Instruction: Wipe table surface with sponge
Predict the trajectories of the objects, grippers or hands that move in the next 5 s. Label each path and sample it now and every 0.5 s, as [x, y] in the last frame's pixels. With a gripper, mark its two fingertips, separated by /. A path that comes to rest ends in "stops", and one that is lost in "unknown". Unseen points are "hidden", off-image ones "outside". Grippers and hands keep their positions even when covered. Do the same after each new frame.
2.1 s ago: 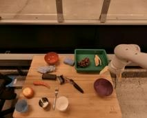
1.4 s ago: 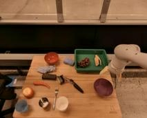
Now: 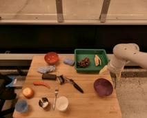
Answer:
robot's right gripper: [102, 74]/[119, 79] [98, 70]/[115, 73] [87, 65]/[102, 65] [76, 63]/[90, 59] [72, 61]/[85, 55] [73, 61]/[85, 55] [69, 59]/[80, 52] [68, 60]/[78, 52] [64, 61]/[73, 53] [64, 61]/[72, 53] [63, 63]/[72, 55]

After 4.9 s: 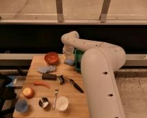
blue sponge: [69, 62] [69, 62] [69, 62] [69, 62] [69, 62] [70, 62] [69, 62] [68, 63] [67, 64] stops
robot's right gripper: [64, 62]/[72, 54] [63, 62]/[71, 55] [64, 63]/[72, 55] [64, 65]/[71, 57] [65, 64]/[72, 57] [66, 65]/[73, 58] [68, 64]/[71, 61] [69, 62]/[70, 62] [67, 64]/[67, 64] [68, 66]/[68, 65] [68, 63]/[68, 62]

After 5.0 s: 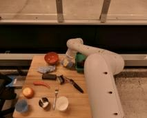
blue sponge: [67, 64] [63, 62] [61, 65] [62, 65] [63, 64] [64, 66] [68, 67] [67, 64] [68, 64] [68, 65] [67, 63]
robot's right gripper: [68, 63]/[68, 62] [64, 61]/[64, 61] [62, 66]/[63, 65] [67, 65]/[68, 65] [64, 63]/[64, 63] [63, 66]/[63, 65] [69, 66]/[69, 66] [67, 63]/[68, 62] [65, 65]/[65, 64] [69, 65]/[70, 65] [67, 62]/[68, 61]

